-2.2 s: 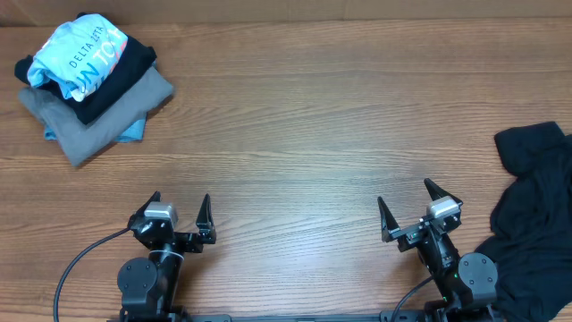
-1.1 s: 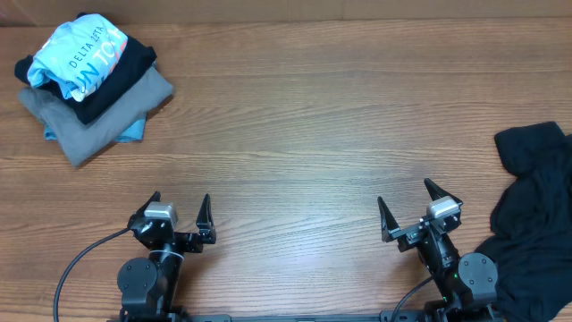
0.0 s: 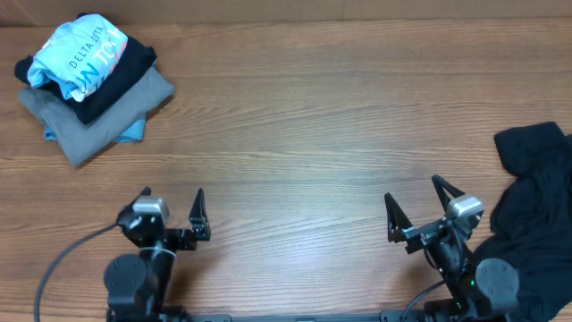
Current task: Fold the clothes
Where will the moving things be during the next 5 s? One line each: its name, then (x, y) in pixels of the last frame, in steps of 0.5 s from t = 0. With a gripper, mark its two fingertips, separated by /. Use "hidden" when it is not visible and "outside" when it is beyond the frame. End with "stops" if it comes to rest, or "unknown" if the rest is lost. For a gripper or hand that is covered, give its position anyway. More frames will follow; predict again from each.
black t-shirt: (538, 228) (538, 228) (538, 228) (538, 228) (538, 228) (533, 226) (521, 211) (515, 202) (515, 202) (501, 198) (454, 193)
robot's left gripper: (149, 190)/(197, 189) (145, 144)/(195, 138) (163, 124)/(209, 117) (166, 126)/(211, 121) (166, 126)/(212, 121) (166, 126)/(211, 120) (158, 127)/(204, 121) (131, 116)/(184, 109) (136, 118)/(187, 111) (136, 116)/(188, 109) (131, 116)/(184, 110)
robot's right gripper: (387, 195)/(432, 178) (386, 162)/(430, 158) (387, 137)/(426, 151) (497, 123)/(523, 158) (504, 151)/(525, 182) (503, 178)/(504, 179) (393, 140)/(393, 140) (282, 174)/(303, 171) (405, 130)/(433, 150) (408, 158)/(409, 159) (266, 193)/(280, 192)

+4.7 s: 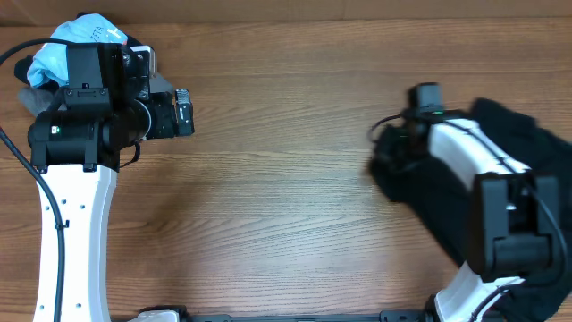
black t-shirt: (492, 195) (429, 192) (379, 190) (378, 189) (356, 189) (284, 189) (281, 189) (289, 186) (312, 177) (335, 168) (343, 168)
robot's left gripper: (136, 116)/(188, 109) (132, 116)/(184, 110) (210, 143)/(252, 144) (258, 166)/(284, 176) (236, 174)/(236, 174) (153, 185)/(154, 184) (165, 166)/(172, 163) (165, 134)/(176, 131) (164, 132)/(177, 129) (177, 129)/(197, 127) (176, 128)/(198, 125)
robot's right gripper: (370, 157)/(370, 157) (273, 186)/(294, 186) (370, 115)/(397, 126) (387, 121)/(416, 135) (396, 118)/(426, 134) (390, 146)/(417, 159) (404, 196)/(428, 211) (419, 180)/(419, 181) (480, 80)/(506, 111) (443, 182)/(465, 205) (442, 238)/(442, 238)

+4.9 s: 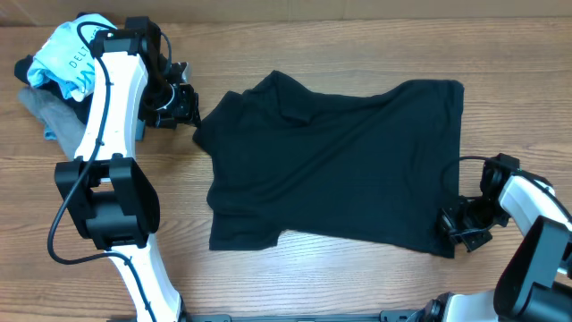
black t-shirt: (340, 166) (355, 174) (355, 174) (356, 174) (357, 174) (358, 174) (340, 171) (328, 169) (334, 173) (344, 179) (346, 181)
robot's left gripper: (176, 128)/(198, 125) (179, 125)/(204, 122) (222, 94)/(254, 102) (229, 106)/(258, 114) (216, 130)/(246, 137) (213, 155)/(243, 158) (214, 151)/(214, 151) (163, 132)/(192, 127) (162, 152)/(191, 148) (165, 161)/(193, 157) (162, 158)/(193, 153)
robot's right gripper: (437, 235)/(441, 239) (483, 235)/(488, 245) (471, 190)/(483, 214) (418, 214)/(434, 237) (442, 246)/(442, 246) (452, 210)/(458, 221) (433, 201)/(442, 214) (425, 187)/(443, 205) (449, 210)/(460, 223) (472, 235)/(473, 237) (462, 195)/(474, 215)

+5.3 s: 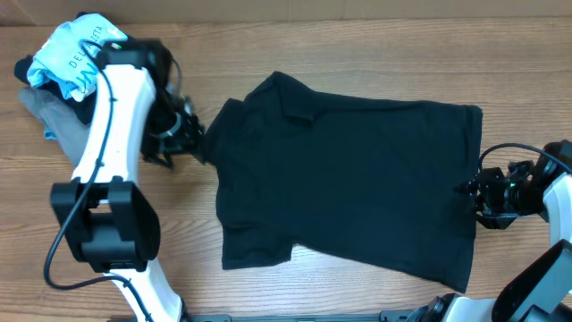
black t-shirt: (346, 181) (343, 182) (336, 186) (328, 190) (326, 191) (326, 191) (326, 191) (326, 191) (310, 183) (295, 176) (293, 176)
robot's left gripper: (175, 170)/(205, 165) (210, 228)/(238, 222) (214, 238)/(215, 238) (183, 240)/(204, 232) (183, 240)/(204, 231) (184, 240)/(206, 232) (185, 202)/(206, 196) (208, 138)/(220, 139) (206, 128)/(215, 129) (172, 114)/(194, 111) (148, 95)/(171, 92)
robot's right gripper: (454, 190)/(466, 210) (454, 186)/(467, 207) (455, 186)/(468, 208) (451, 182)/(465, 202) (454, 197)/(455, 199) (458, 182)/(465, 194) (449, 183)/(457, 196) (428, 175)/(436, 185) (427, 174)/(435, 184) (424, 174)/(433, 186) (421, 182)/(433, 196)

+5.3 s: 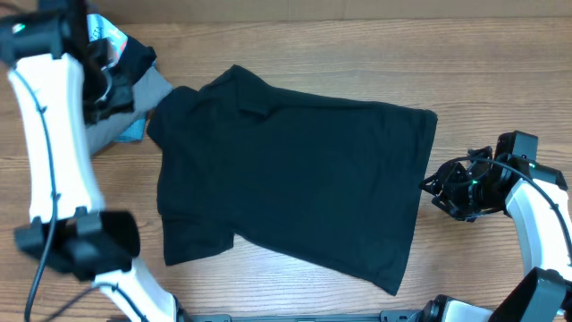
robot's left gripper: (111, 118)/(133, 112) (122, 214)/(147, 196) (147, 234)/(169, 216) (167, 224)/(180, 216) (167, 236)/(188, 224) (170, 238)/(173, 237) (175, 225)/(175, 225) (175, 222)/(175, 222) stops
robot's right gripper: (420, 186)/(432, 200) (419, 185)/(433, 200) (419, 183)/(434, 199) (419, 184)/(434, 199) (419, 184)/(434, 199) (419, 184)/(434, 199) (425, 209)/(439, 229) (410, 253)/(421, 269) (386, 275)/(402, 294) (383, 284)/(394, 297) (387, 286)/(388, 288)

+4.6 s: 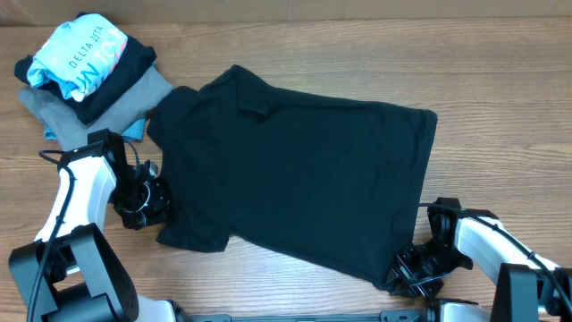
black t-shirt: (291, 175) (291, 174) (290, 160) (293, 153) (297, 146) stops
robot's left gripper: (174, 219)/(174, 219) (172, 215)/(172, 215) (160, 187)/(161, 187) (176, 157)/(177, 157) (171, 143)/(171, 143) (171, 128)/(172, 127) (172, 122)/(176, 121) (192, 155)/(208, 154) (213, 159)/(215, 159) (209, 150)/(220, 149) (225, 174)/(239, 177)
robot's right gripper: (385, 285)/(392, 294) (389, 283)/(390, 285) (403, 237)/(408, 242) (403, 201)/(408, 206) (409, 181)/(413, 185) (410, 172)/(413, 175) (412, 168)/(415, 171) (405, 166)/(422, 186) (405, 171)/(422, 189) stops

